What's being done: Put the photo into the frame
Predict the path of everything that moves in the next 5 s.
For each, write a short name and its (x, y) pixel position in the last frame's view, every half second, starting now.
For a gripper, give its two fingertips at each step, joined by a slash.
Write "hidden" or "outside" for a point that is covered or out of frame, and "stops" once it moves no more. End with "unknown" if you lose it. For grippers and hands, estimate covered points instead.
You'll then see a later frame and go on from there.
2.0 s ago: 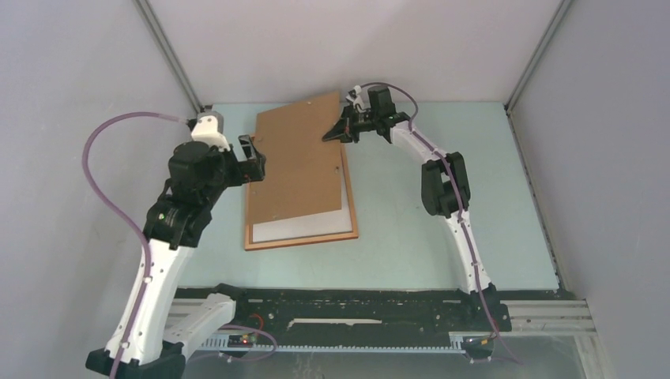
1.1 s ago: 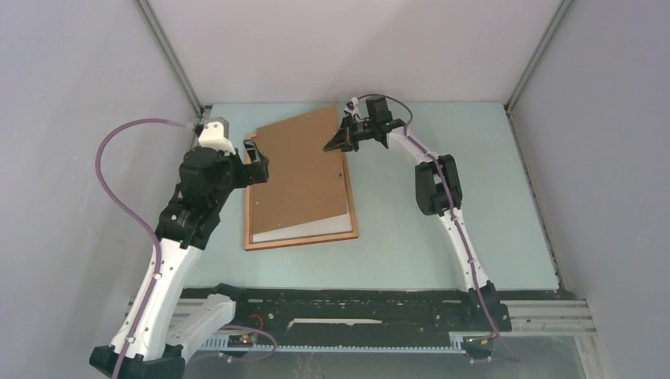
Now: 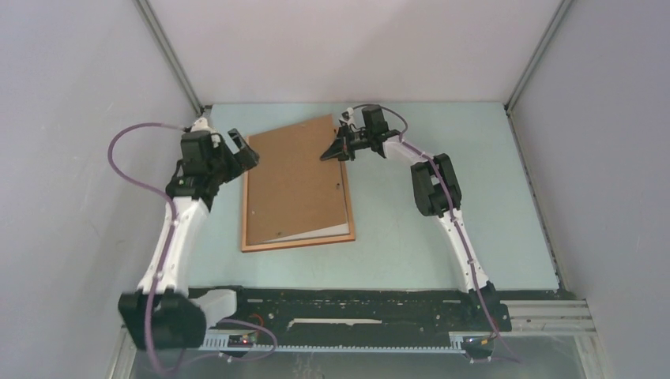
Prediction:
wooden picture frame: (297, 188) (297, 188) (297, 188) (301, 187) (305, 187) (307, 187) (309, 187) (309, 187) (309, 187) (309, 187) (317, 185)
brown backing board: (294, 179) (295, 182) (294, 180) (301, 186) (305, 187) (307, 187) (309, 187) (309, 187) (309, 187) (309, 187) (317, 185)
robot's left gripper: (231, 170)/(256, 155) (236, 196)/(246, 180) (244, 195)/(248, 189) (247, 190)/(250, 185) (253, 189)/(256, 184) (254, 188)/(256, 184) (255, 187)/(257, 182) (257, 185)/(261, 178) (270, 188)/(277, 175) (246, 194)/(256, 177) (265, 191)/(270, 182)
robot's right gripper: (321, 160)/(321, 160) (322, 165)/(322, 165) (317, 160)/(319, 162) (328, 162)/(344, 169) (336, 157)/(350, 159) (338, 164)/(353, 165) (330, 166)/(341, 169) (319, 160)/(336, 154) (306, 177)/(318, 179) (294, 185)/(305, 186) (285, 193)/(290, 193)

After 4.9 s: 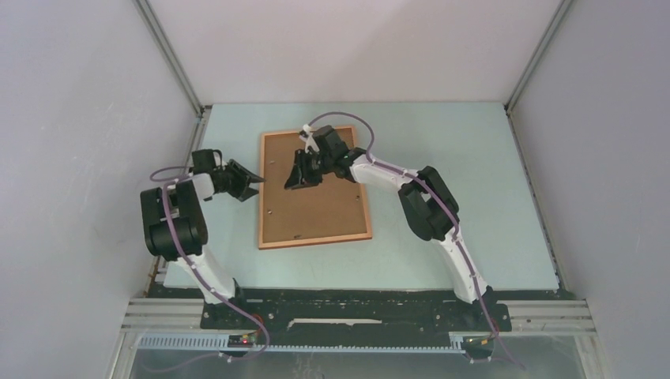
wooden picture frame: (313, 185) (333, 182) (333, 182) (333, 182) (333, 182) (333, 182) (333, 182) (331, 182) (331, 182) (332, 182) (339, 181)
brown backing board: (313, 185) (333, 182) (333, 182) (333, 182) (333, 182) (333, 182) (333, 182) (331, 182) (331, 182) (332, 182) (339, 181)
robot's left gripper: (260, 190)/(265, 180) (282, 193)/(285, 184) (282, 192)/(285, 184) (282, 192)/(285, 185) (280, 195)/(285, 187) (280, 197)/(285, 189) (281, 196)/(284, 189) (281, 196)/(284, 189) (280, 196)/(284, 189) (279, 198)/(283, 191) (293, 206)/(297, 200)
robot's right gripper: (286, 187)/(291, 188) (289, 205)/(292, 205) (296, 206)/(298, 206) (292, 213)/(292, 213) (300, 214)/(301, 214) (291, 208)/(291, 208) (293, 213)/(293, 213) (289, 213)/(289, 213) (287, 208)/(287, 208) (317, 185)/(320, 186) (304, 161)/(311, 162)

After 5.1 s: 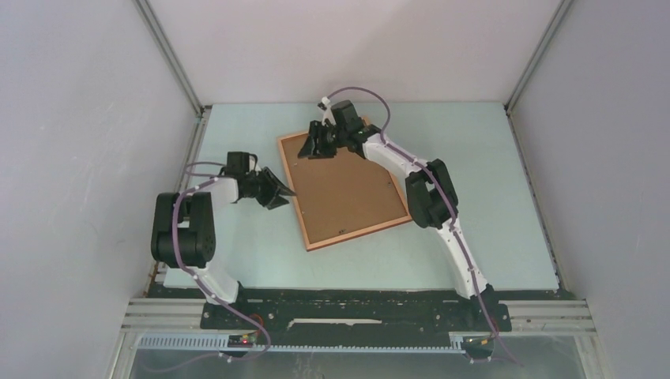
robot's right gripper: (300, 156)/(309, 157) (296, 159)/(307, 160) (298, 160)/(308, 162) (294, 159)/(303, 161) (290, 161)/(298, 163) (289, 172)/(294, 174) (290, 177)/(295, 179) (293, 172)/(295, 173) (292, 174)/(292, 174) (290, 174)/(290, 174) (287, 174)/(287, 174)

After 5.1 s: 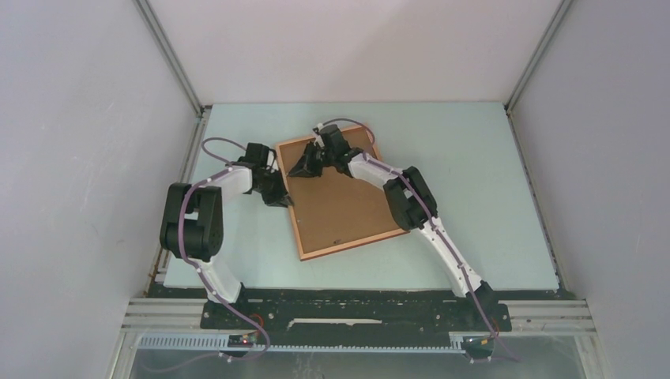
wooden picture frame: (338, 189) (336, 189) (336, 189) (336, 189) (334, 192) (329, 191) (324, 191) stops
brown backing board: (338, 189) (336, 189) (336, 189) (336, 189) (334, 192) (329, 191) (324, 191) stops
robot's left gripper: (291, 204)/(291, 204) (285, 203)/(290, 201) (287, 202)/(288, 202) (288, 203)/(289, 202) (283, 203)/(284, 203) (273, 200)/(275, 200) (256, 188)/(266, 184) (307, 168)/(323, 164) (353, 151)/(355, 151) (360, 153)/(360, 153) (357, 159)/(357, 159)
robot's right gripper: (290, 175)/(290, 175) (291, 174)/(292, 175) (287, 175)/(287, 175) (287, 174)/(287, 174) (328, 146)/(338, 149) (386, 160)/(397, 165) (374, 162)/(384, 166) (369, 162)/(377, 165) (368, 167)/(369, 167) stops

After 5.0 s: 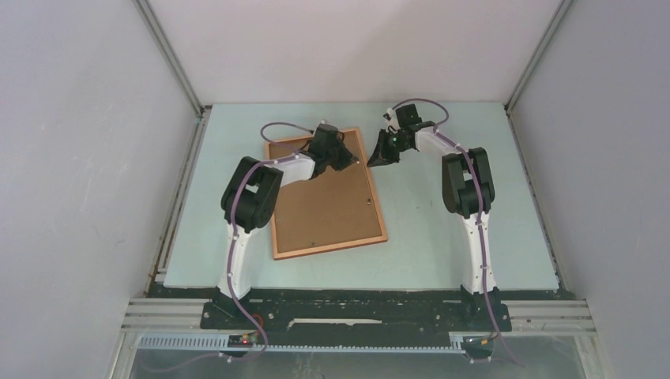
robot's left gripper: (357, 159)/(357, 159) (357, 161)/(357, 161) (362, 160)/(362, 160) (357, 160)/(359, 158) (351, 159)/(357, 156) (364, 196)/(365, 196) (366, 196)/(366, 196) (372, 199)/(372, 199) (369, 200)/(370, 200) (296, 184)/(315, 181) (264, 240)/(284, 224)

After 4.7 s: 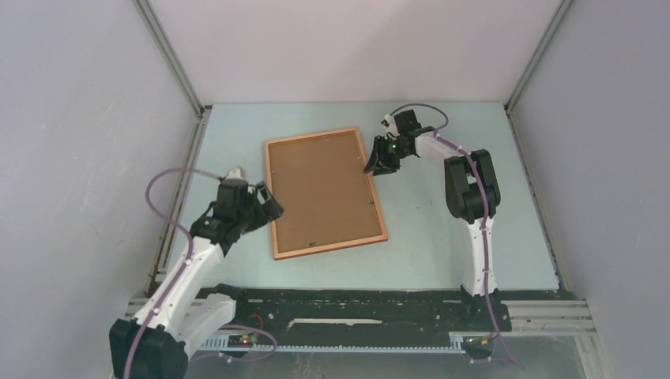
wooden picture frame: (322, 191) (325, 188) (333, 184) (346, 178) (348, 178) (348, 178) (348, 178) (356, 186) (367, 196) stops
brown backing board: (322, 191) (325, 188) (333, 184) (346, 178) (348, 178) (348, 178) (348, 178) (356, 186) (367, 196) stops
robot's left gripper: (260, 220)/(282, 209) (274, 240)/(291, 224) (331, 243)/(348, 231) (362, 225)/(380, 215) (319, 199)/(337, 193) (308, 206)/(324, 202) (295, 211)/(312, 209) (293, 214)/(312, 212) (280, 202)/(304, 198) (279, 197)/(299, 183) (289, 185)/(306, 176)
robot's right gripper: (365, 172)/(372, 174) (362, 173)/(370, 175) (349, 166)/(357, 167) (366, 161)/(379, 166) (395, 184)/(414, 194) (369, 214)/(388, 226) (365, 235)/(373, 239) (374, 237)/(374, 237) (428, 236)/(429, 237) (419, 211)/(443, 216) (333, 152)/(344, 157)

